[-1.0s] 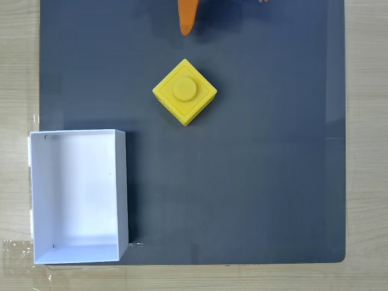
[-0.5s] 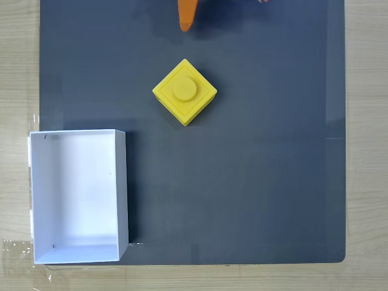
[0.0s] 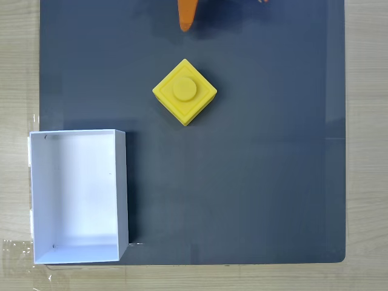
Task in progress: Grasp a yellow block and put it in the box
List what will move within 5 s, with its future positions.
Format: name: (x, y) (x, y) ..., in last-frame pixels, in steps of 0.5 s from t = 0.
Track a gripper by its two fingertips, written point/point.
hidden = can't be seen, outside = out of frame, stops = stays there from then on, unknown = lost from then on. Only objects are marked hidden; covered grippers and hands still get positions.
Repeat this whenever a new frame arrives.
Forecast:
yellow block: (185, 93) (185, 93) (185, 93) (185, 93) (185, 93) (185, 93) (185, 93) (185, 93) (189, 99) (152, 198) (47, 206)
gripper: (184, 30)/(184, 30) (184, 30)/(184, 30) (191, 31)/(191, 31) (221, 60)/(221, 61) (193, 49)/(194, 50) (168, 40)/(210, 94) (171, 58)/(209, 110) (172, 75)/(204, 120) (181, 88)/(202, 114) (151, 176)/(156, 217) (64, 194)/(47, 233)

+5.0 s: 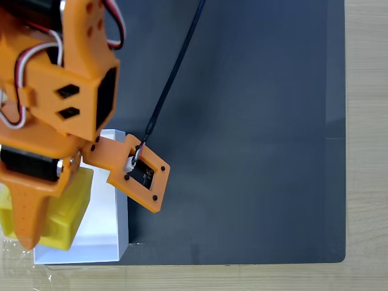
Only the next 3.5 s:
yellow block: (47, 206) (70, 197) (72, 203) (70, 210) stops
gripper: (64, 194)/(47, 233) (83, 191)/(71, 225) (85, 190)/(68, 242) (83, 199)/(64, 260) (103, 103)/(103, 105) (185, 25)/(185, 26) (186, 30)/(186, 30) (186, 30)/(186, 30)

